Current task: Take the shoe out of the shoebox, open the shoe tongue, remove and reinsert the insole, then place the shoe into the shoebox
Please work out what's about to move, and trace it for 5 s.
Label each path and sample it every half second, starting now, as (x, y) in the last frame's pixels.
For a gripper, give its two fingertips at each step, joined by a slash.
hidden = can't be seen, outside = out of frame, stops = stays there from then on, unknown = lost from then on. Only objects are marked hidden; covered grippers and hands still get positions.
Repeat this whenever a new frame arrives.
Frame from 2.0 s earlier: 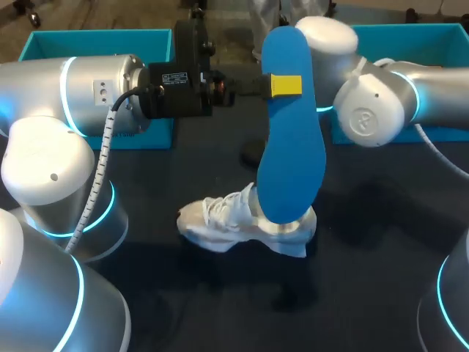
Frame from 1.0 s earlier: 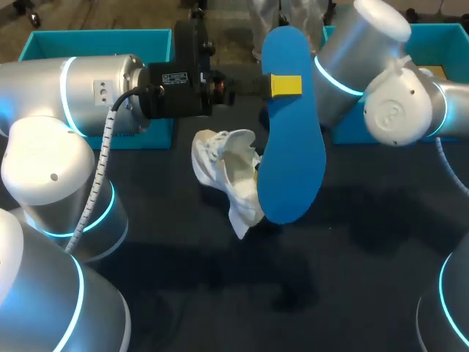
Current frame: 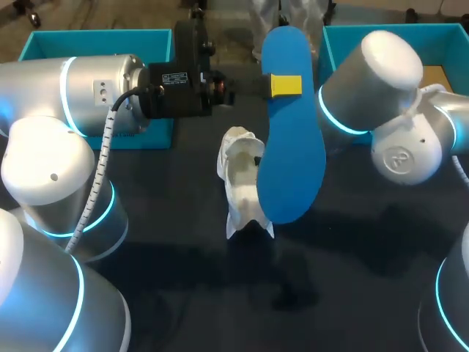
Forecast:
white sneaker: (245, 182) (250, 192) (252, 198) stops
blue and black insole: (291, 129) (291, 129) (291, 129) (291, 129) (291, 129) (291, 129) (285, 121) (275, 109) (269, 111) (264, 116) (259, 121)
robot's left gripper: (302, 85)/(302, 85) (302, 85)/(302, 85) (302, 85)/(302, 85) (302, 85)/(302, 85) (302, 85)/(302, 85) (302, 85)/(302, 85) (301, 88)/(301, 88) (287, 84)/(287, 85) (277, 101)/(277, 101) (270, 118)/(269, 119) (267, 120)/(267, 121)
robot's right gripper: (262, 191)/(264, 191) (265, 201)/(267, 202) (266, 207)/(269, 208) (251, 192)/(279, 202) (268, 178)/(295, 193) (274, 175)/(299, 191) (284, 155)/(298, 176) (296, 132)/(305, 159) (299, 130)/(308, 157) (298, 118)/(304, 151) (301, 99)/(302, 136)

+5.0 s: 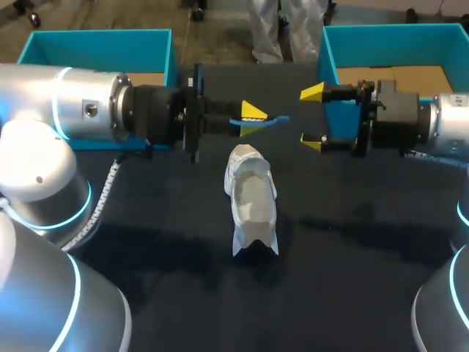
blue and black insole: (259, 121) (259, 121) (258, 120) (256, 131) (266, 140) (269, 140) (271, 137) (274, 145) (269, 153) (266, 156) (264, 157)
robot's left gripper: (267, 120)/(267, 121) (265, 121)/(265, 122) (265, 124)/(265, 125) (264, 144)/(264, 144) (275, 159)/(275, 160) (279, 158)/(278, 159) (276, 158)/(274, 166) (249, 140)/(239, 168) (244, 123)/(220, 156) (259, 113)/(225, 146) (265, 114)/(229, 148)
robot's right gripper: (301, 99)/(302, 136) (289, 88)/(292, 127) (290, 90)/(294, 130) (286, 93)/(290, 132) (269, 99)/(273, 134) (270, 116)/(270, 123) (272, 118)/(272, 120) (275, 128)/(275, 129) (270, 137)/(271, 139) (266, 140)/(267, 142) (264, 141)/(264, 143)

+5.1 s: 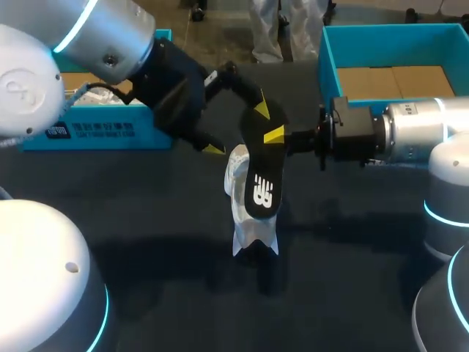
blue and black insole: (264, 158) (264, 158) (263, 159) (261, 157) (260, 155) (263, 153) (269, 150) (273, 149) (272, 149) (270, 150) (261, 153)
robot's left gripper: (265, 116)/(227, 148) (269, 111)/(223, 133) (277, 115)/(227, 129) (290, 117)/(239, 125) (298, 114)/(247, 123) (290, 106)/(242, 122) (267, 104)/(226, 127) (254, 111)/(221, 138) (241, 109)/(220, 141) (240, 115)/(228, 151) (244, 125)/(242, 161)
robot's right gripper: (264, 142)/(264, 143) (264, 142)/(264, 144) (264, 142)/(264, 144) (261, 141)/(261, 143) (259, 141)/(259, 142) (264, 137)/(264, 139) (269, 133)/(270, 135) (273, 132)/(273, 134) (274, 135)/(275, 137) (271, 133)/(271, 134) (262, 136)/(262, 137)

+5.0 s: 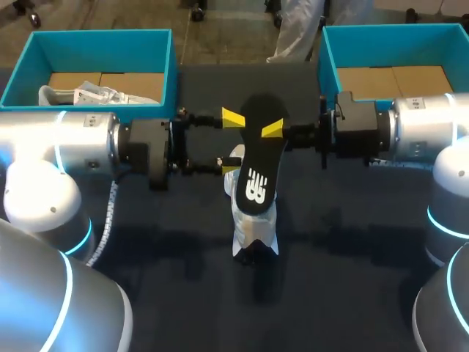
blue and black insole: (261, 153) (254, 161) (249, 163) (245, 167) (238, 177) (232, 184) (227, 181) (216, 179) (214, 180) (213, 182) (214, 193)
robot's left gripper: (244, 125)/(242, 161) (244, 120)/(247, 154) (253, 128)/(254, 144) (254, 137)/(254, 139) (249, 146)/(249, 148) (243, 157)/(243, 158) (243, 163)/(243, 165) (234, 166)/(234, 168) (234, 167)/(234, 168) (233, 171)/(233, 173) (233, 184)/(233, 185)
robot's right gripper: (262, 136)/(262, 137) (255, 142)/(256, 144) (247, 147)/(247, 148) (245, 145)/(246, 151) (255, 139)/(263, 169) (267, 147)/(286, 163) (268, 144)/(289, 158) (273, 162)/(295, 154) (276, 172)/(303, 155) (275, 169)/(301, 147) (291, 188)/(303, 150)

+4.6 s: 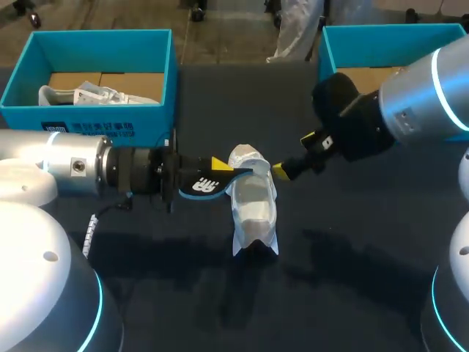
blue and black insole: (213, 182) (215, 196) (224, 210) (232, 220) (234, 222) (236, 220) (241, 217) (243, 217) (247, 219) stops
robot's left gripper: (233, 172)/(233, 174) (234, 188)/(234, 189) (239, 200)/(239, 202) (244, 206)/(244, 207) (244, 207)/(244, 208) (247, 205)/(247, 206) (251, 202)/(251, 203) (254, 203)/(254, 204) (257, 205)/(257, 206) (259, 208)/(258, 209) (261, 209)/(261, 210)
robot's right gripper: (278, 173)/(303, 147) (294, 192)/(303, 153) (297, 199)/(300, 160) (296, 199)/(299, 160) (307, 214)/(305, 172) (301, 218)/(296, 177) (291, 216)/(286, 178) (286, 218)/(281, 181) (284, 221)/(280, 183) stops

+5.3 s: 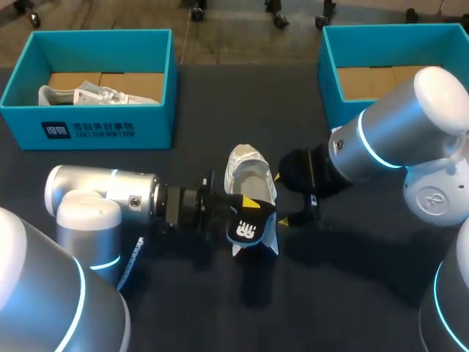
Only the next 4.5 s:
blue and black insole: (251, 221) (253, 221) (254, 221) (254, 219) (253, 216) (253, 213) (252, 211) (252, 208) (251, 206) (252, 200)
robot's left gripper: (259, 209)/(259, 210) (261, 205)/(261, 206) (263, 202)/(262, 206) (265, 194)/(263, 208) (260, 191)/(258, 207) (252, 193)/(250, 208) (247, 206)/(247, 208) (246, 206)/(246, 206) (251, 197)/(249, 209) (250, 206)/(250, 207)

